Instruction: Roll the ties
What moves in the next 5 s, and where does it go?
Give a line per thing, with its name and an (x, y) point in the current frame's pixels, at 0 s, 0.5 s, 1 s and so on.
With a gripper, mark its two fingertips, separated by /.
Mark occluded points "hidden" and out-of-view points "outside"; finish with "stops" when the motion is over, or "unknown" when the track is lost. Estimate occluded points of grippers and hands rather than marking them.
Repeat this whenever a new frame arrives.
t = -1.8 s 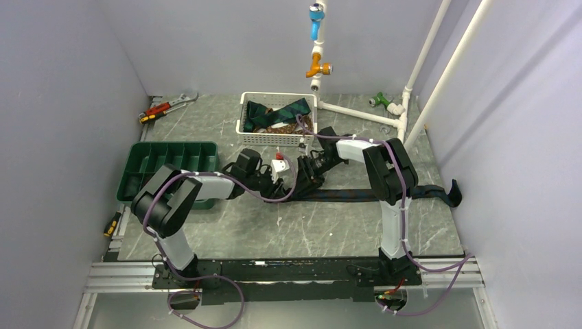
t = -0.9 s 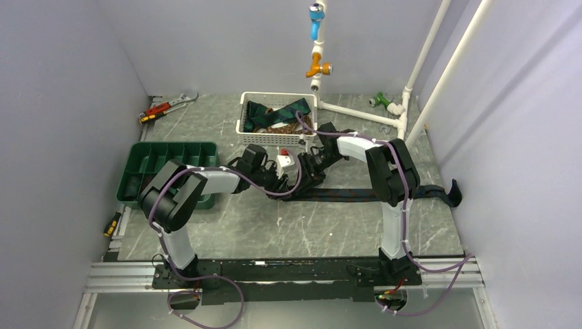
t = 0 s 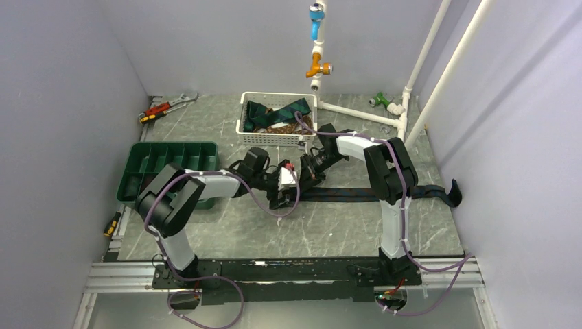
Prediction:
robot's right gripper: (297, 191)/(298, 191) (296, 191)/(297, 191) (301, 193)/(302, 193) (304, 194)/(304, 194) (304, 195)/(304, 195) (300, 194)/(305, 194) (300, 194)/(306, 195) (305, 196)/(305, 196) (308, 199)/(308, 199) stops

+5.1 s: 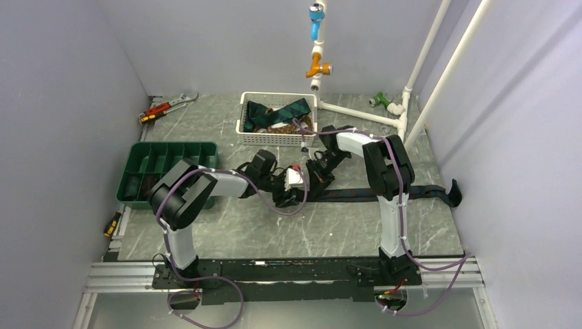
robot's left gripper: (297, 189)/(298, 204) (292, 190)/(293, 202) (306, 190)/(306, 199) (307, 192)/(307, 200) (306, 193)/(307, 199) (306, 193)/(307, 199) (306, 194)/(307, 199) (306, 193)/(307, 199) (306, 193)/(307, 199) (302, 192)/(303, 210) (310, 185)/(312, 202)
robot's right gripper: (311, 197)/(311, 197) (311, 197)/(311, 197) (310, 197)/(311, 197) (310, 197)/(310, 197) (313, 185)/(317, 186) (304, 188)/(308, 190) (307, 190)/(312, 192) (304, 189)/(309, 191) (308, 192)/(309, 192) (317, 195)/(318, 195) (317, 195)/(317, 195)

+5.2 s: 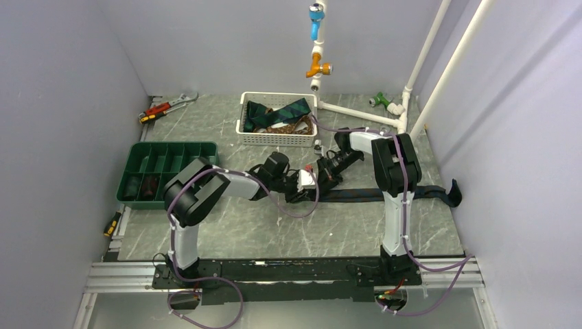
robot's left gripper: (310, 192)/(310, 199) (298, 189)/(299, 205) (298, 188)/(300, 206) (308, 196)/(308, 202) (306, 195)/(307, 201) (294, 189)/(297, 205) (304, 190)/(305, 200) (303, 187)/(305, 203) (300, 191)/(301, 204) (310, 193)/(310, 200) (317, 192)/(317, 199)

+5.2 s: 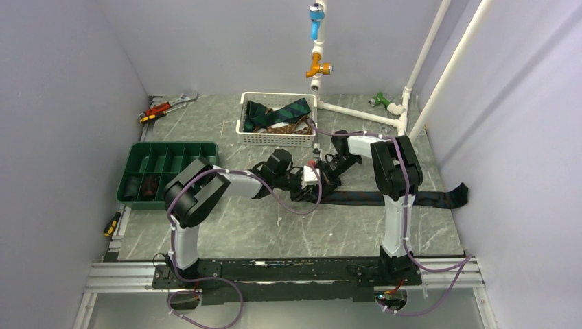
robot's left gripper: (316, 192)/(317, 199) (312, 195)/(312, 201) (311, 194)/(312, 201) (311, 194)/(312, 201) (310, 188)/(312, 203) (309, 186)/(310, 209) (318, 194)/(318, 200) (310, 189)/(310, 208) (310, 190)/(310, 208) (317, 190)/(317, 205) (312, 194)/(312, 202)
robot's right gripper: (315, 198)/(315, 198) (315, 197)/(316, 197) (316, 196)/(319, 196) (318, 188)/(324, 190) (322, 196)/(322, 196) (322, 198)/(323, 198) (318, 193)/(319, 193) (323, 197)/(323, 197) (322, 197)/(322, 197) (319, 197)/(319, 197) (317, 197)/(317, 197)

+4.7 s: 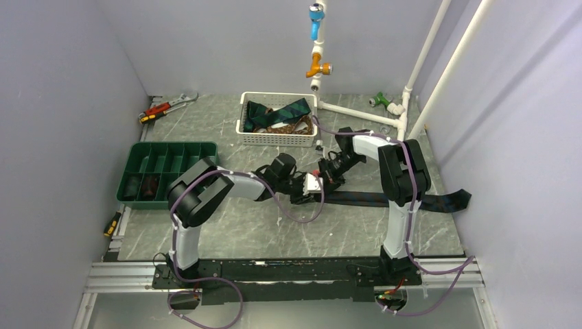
robot's left gripper: (314, 194)/(314, 201) (304, 189)/(304, 206) (301, 189)/(302, 205) (313, 191)/(313, 199) (319, 190)/(319, 199) (314, 194)/(314, 202) (314, 195)/(314, 202) (315, 194)/(314, 201) (314, 191)/(313, 207) (317, 183)/(317, 205) (317, 195)/(317, 202)

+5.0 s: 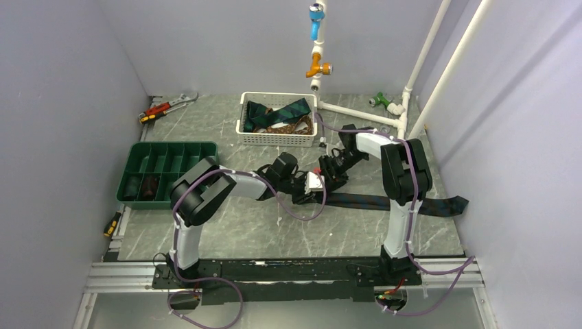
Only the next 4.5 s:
robot's left gripper: (317, 195)/(317, 202) (316, 194)/(316, 203) (308, 191)/(307, 210) (306, 189)/(306, 207) (320, 187)/(319, 208) (316, 198)/(316, 204) (314, 198)/(314, 204) stops
robot's right gripper: (319, 192)/(324, 193) (321, 195)/(321, 195) (323, 200)/(323, 200) (322, 201)/(323, 201) (322, 201)/(323, 201) (318, 200)/(319, 200) (336, 188)/(340, 187) (344, 201)/(350, 198) (382, 214)/(392, 205) (414, 218)/(416, 215)

